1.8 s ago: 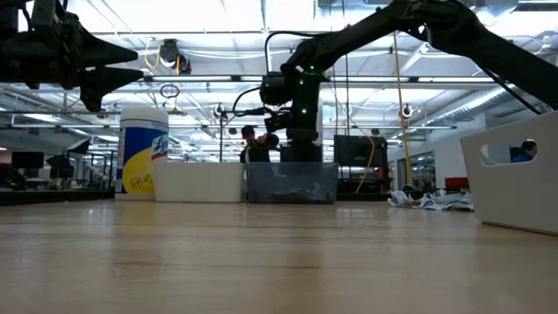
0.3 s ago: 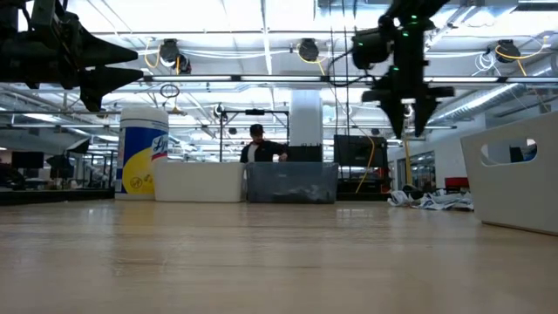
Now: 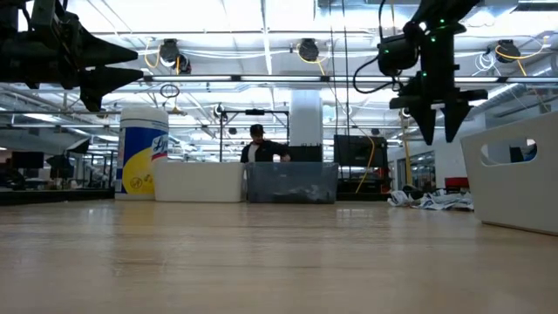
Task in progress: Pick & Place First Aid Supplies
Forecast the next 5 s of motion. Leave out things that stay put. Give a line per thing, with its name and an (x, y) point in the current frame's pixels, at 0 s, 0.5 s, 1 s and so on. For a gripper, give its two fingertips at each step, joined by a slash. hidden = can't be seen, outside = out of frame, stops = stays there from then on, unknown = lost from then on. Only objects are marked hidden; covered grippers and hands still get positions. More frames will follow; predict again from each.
small white wipe packet: (439, 194) (439, 194) (439, 194) (437, 189) (436, 185) (435, 181) (465, 140) (538, 120) hidden hidden hidden
robot's right gripper: (429, 140)/(447, 137) (430, 154)/(450, 151) (429, 176)/(451, 173) (432, 191)/(454, 188) (428, 191)/(430, 191) (434, 174)/(434, 174) (464, 134)/(464, 134) (532, 113)/(532, 113) outside outside outside

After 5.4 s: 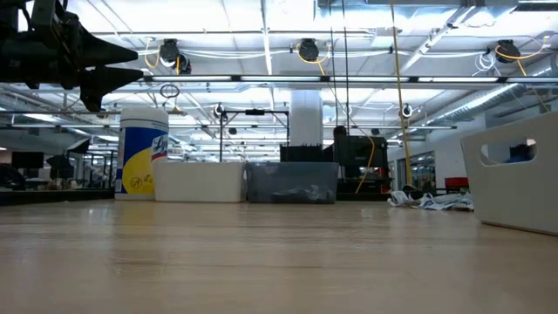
white first aid packet: (459, 203) (459, 203) (459, 203) (459, 203) (460, 204) (460, 198) (452, 165) (444, 133) (476, 104) hidden hidden
robot's right gripper: outside outside (438, 108)/(454, 110) (422, 139)/(438, 139) (449, 186)/(464, 184) (459, 204)/(470, 202) (463, 187)/(464, 187) (439, 131)/(440, 131) (473, 104)/(474, 104) outside outside

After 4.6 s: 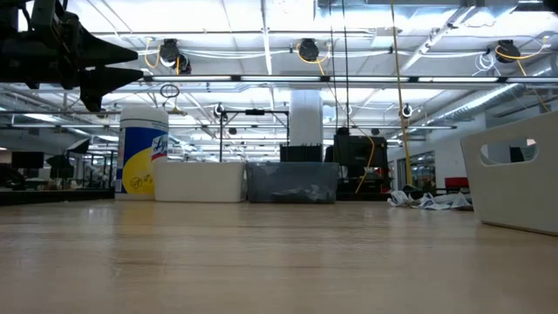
robot's right gripper: outside outside outside outside outside outside (513, 71)/(533, 76) (470, 107)/(490, 104) (447, 151)/(470, 149) (442, 191)/(470, 190) (448, 202)/(469, 201)

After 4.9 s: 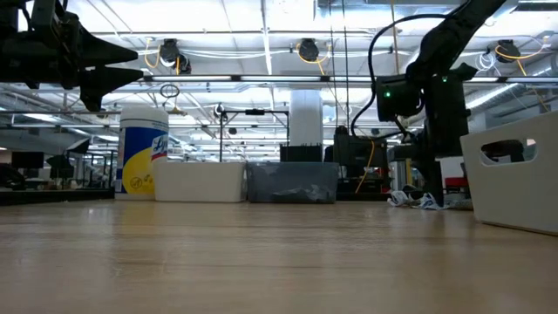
white first aid packet: (456, 201) (462, 188) (466, 178) hidden hidden hidden hidden hidden hidden hidden hidden
robot's right gripper: (445, 202)/(471, 200) (462, 202)/(464, 202) (470, 156)/(470, 156) (499, 107)/(499, 107) outside outside outside outside (542, 63)/(555, 65) (431, 102)/(443, 103) (410, 132)/(421, 132)

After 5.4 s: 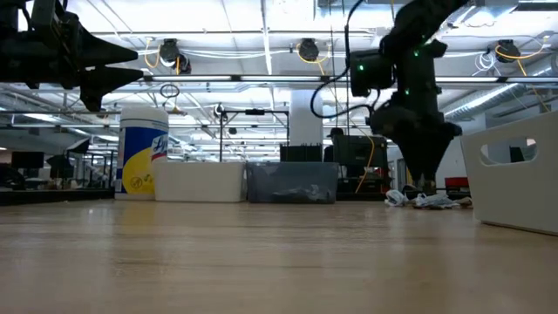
white and blue sachet: (429, 203) (429, 206) (430, 206) (427, 176) (447, 138) hidden hidden hidden hidden hidden hidden
robot's right gripper: (421, 174)/(432, 174) (427, 202)/(439, 202) (432, 208)/(433, 207) (430, 180)/(430, 180) (447, 130)/(447, 130) (519, 99)/(519, 99) outside outside outside outside outside

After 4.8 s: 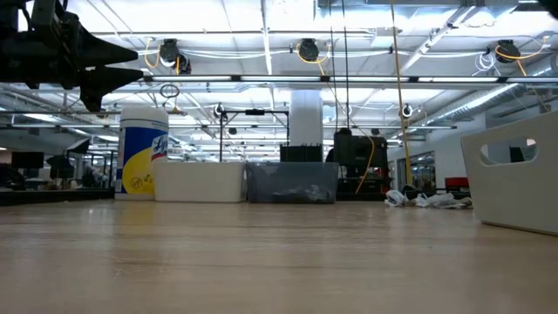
pale wrapped bandage: (470, 201) (470, 201) (470, 201) (470, 201) (470, 201) (471, 201) (473, 200) hidden (505, 114) (556, 86) hidden
robot's right gripper: outside outside (533, 138)/(548, 141) (484, 146)/(500, 147) (480, 163)/(501, 161) (485, 195)/(508, 192) (500, 200)/(509, 199) (492, 169)/(492, 169) (507, 102)/(507, 102) outside outside

